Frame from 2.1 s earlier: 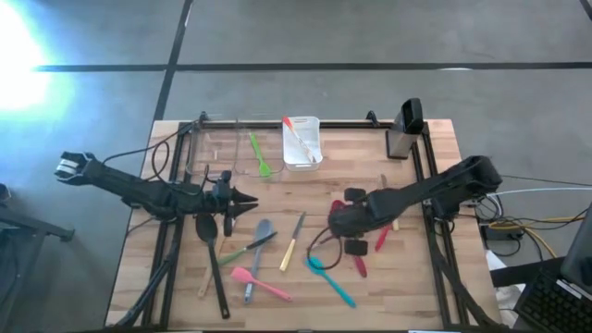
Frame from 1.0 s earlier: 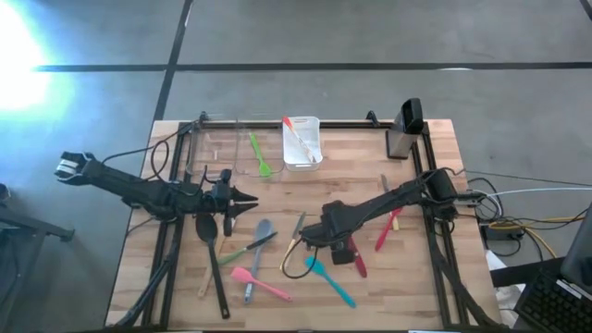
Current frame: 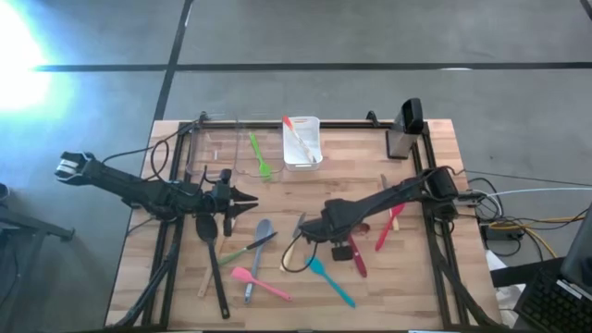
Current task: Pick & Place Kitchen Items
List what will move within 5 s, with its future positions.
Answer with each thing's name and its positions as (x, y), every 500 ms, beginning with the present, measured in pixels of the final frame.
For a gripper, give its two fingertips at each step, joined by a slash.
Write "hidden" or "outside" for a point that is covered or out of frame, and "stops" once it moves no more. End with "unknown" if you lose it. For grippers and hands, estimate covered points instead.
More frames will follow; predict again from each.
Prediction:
dark brown wooden utensil: (338, 234) (315, 209) (307, 203) (298, 197) (294, 194) (288, 189) (257, 162) (226, 135) (220, 136) (219, 144) (215, 153)
robot's left gripper: (257, 198)/(258, 203) (258, 197)/(258, 202) (260, 189)/(261, 195) (281, 179)/(282, 189) (295, 181)/(297, 191) (296, 186)/(296, 190) (276, 166)/(277, 169) (231, 112)/(233, 113) (223, 107)/(226, 108) (218, 125)/(220, 126) (217, 139)/(219, 140)
robot's right gripper: (337, 234)/(337, 233) (322, 217)/(322, 215) (294, 197)/(294, 196) (288, 196)/(288, 195) (288, 196)/(289, 195) (289, 196)/(289, 194) (311, 183)/(315, 174) (313, 184)/(316, 177) (314, 186)/(317, 178) (319, 188)/(322, 182) (319, 188)/(321, 181)

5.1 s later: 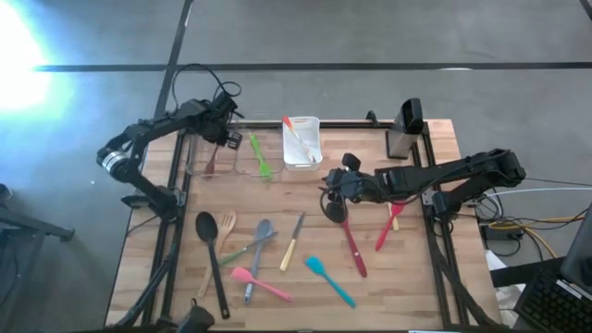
robot's left gripper: (218, 140)/(220, 141) (221, 144)/(223, 145) (218, 142)/(226, 146) (219, 127)/(227, 131) (243, 117)/(249, 124) (262, 149)/(267, 160) (269, 184)/(272, 195) (262, 210)/(262, 221) (243, 232)/(242, 240) (240, 235)/(241, 244) (239, 240)/(240, 248)

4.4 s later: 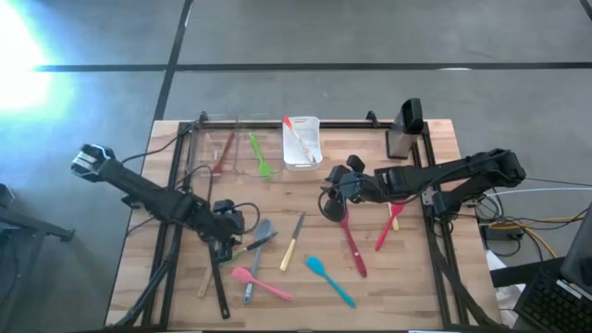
green-handled knife: (247, 248) (247, 248) (247, 248) (247, 248) (247, 248) (248, 245) (249, 242) (249, 238) (258, 216) (270, 201) (284, 192)
robot's left gripper: (240, 235)/(241, 243) (238, 239)/(240, 247) (239, 245)/(241, 253) (239, 248)/(242, 255) (240, 245)/(243, 253) (244, 244)/(245, 247) (247, 242)/(248, 245) (246, 236)/(246, 239) (260, 207)/(259, 210) (272, 179)/(270, 181) (282, 178)/(279, 179)
robot's right gripper: (321, 188)/(325, 181) (321, 188)/(325, 181) (321, 188)/(325, 181) (321, 189)/(325, 181) (322, 189)/(326, 181) (322, 189)/(325, 182) (322, 189)/(326, 182) (321, 191)/(325, 183) (314, 203)/(315, 196) (310, 194)/(311, 189) (309, 167)/(311, 162)

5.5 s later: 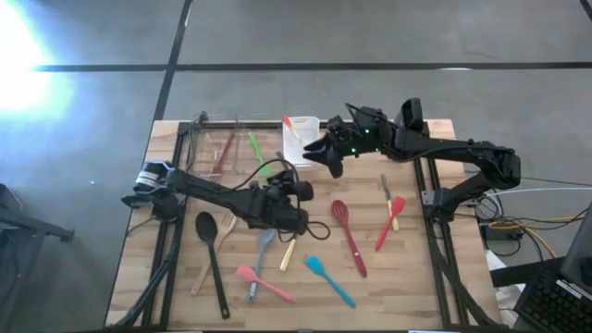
green-handled knife: (293, 184) (301, 174) (308, 170) (311, 174) (314, 178) (317, 181) (320, 179) (322, 174) (322, 171) (323, 167) (322, 161)
robot's left gripper: (291, 169)/(288, 169) (297, 159)/(294, 159) (306, 158)/(303, 158) (309, 168)/(306, 168) (311, 172)/(308, 172) (318, 174)/(315, 173) (322, 174)/(320, 173) (325, 170)/(323, 170) (323, 168)/(321, 167) (324, 168)/(320, 167) (311, 158)/(304, 160)
robot's right gripper: (303, 157)/(304, 151) (301, 156)/(301, 148) (302, 157)/(302, 150) (312, 158)/(309, 151) (314, 160)/(311, 153) (318, 163)/(314, 156) (315, 166)/(311, 158) (309, 165)/(305, 159) (307, 159)/(305, 157) (306, 158)/(306, 157) (307, 140)/(307, 140)

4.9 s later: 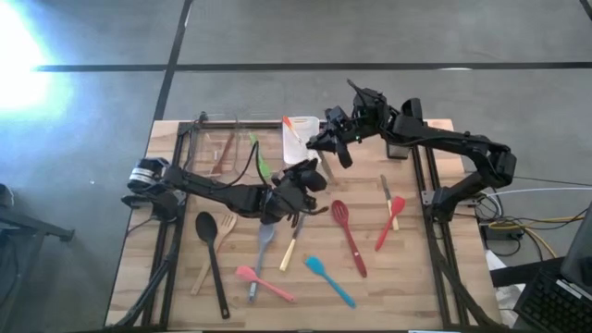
green-handled knife: (325, 164) (312, 148) (302, 135) stops
robot's left gripper: (315, 158)/(307, 160) (278, 154)/(272, 158) (256, 157)/(251, 162) (252, 157)/(248, 161) (252, 157)/(248, 161) (252, 157)/(248, 161) (253, 157)/(248, 161) (253, 157)/(249, 161) (255, 166)/(254, 174) (246, 182)/(247, 194) (243, 186)/(245, 198)
robot's right gripper: (307, 146)/(307, 146) (295, 118)/(295, 117) (279, 108)/(279, 108) (280, 113)/(280, 113) (283, 114)/(283, 114) (287, 121)/(287, 121) (283, 118)/(285, 116) (277, 103)/(279, 98) (287, 133)/(288, 128) (313, 175)/(313, 174) (329, 198)/(329, 198)

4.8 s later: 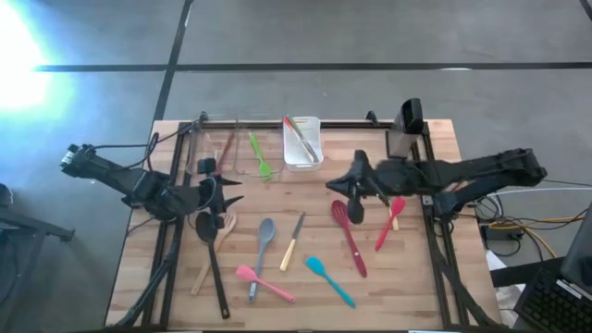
robot's left gripper: (241, 183)/(243, 195) (238, 187)/(240, 199) (234, 183)/(236, 195) (235, 182)/(238, 194) (235, 179)/(238, 191) (234, 172)/(237, 184) (228, 164)/(234, 175) stops
robot's right gripper: (326, 187)/(326, 187) (331, 205)/(331, 205) (332, 214)/(332, 214) (357, 215)/(357, 215) (380, 227)/(380, 227) (385, 227)/(385, 227) (386, 225)/(386, 225) (393, 222)/(393, 221) (386, 231)/(383, 225) (391, 232)/(385, 224) (392, 235)/(386, 227)

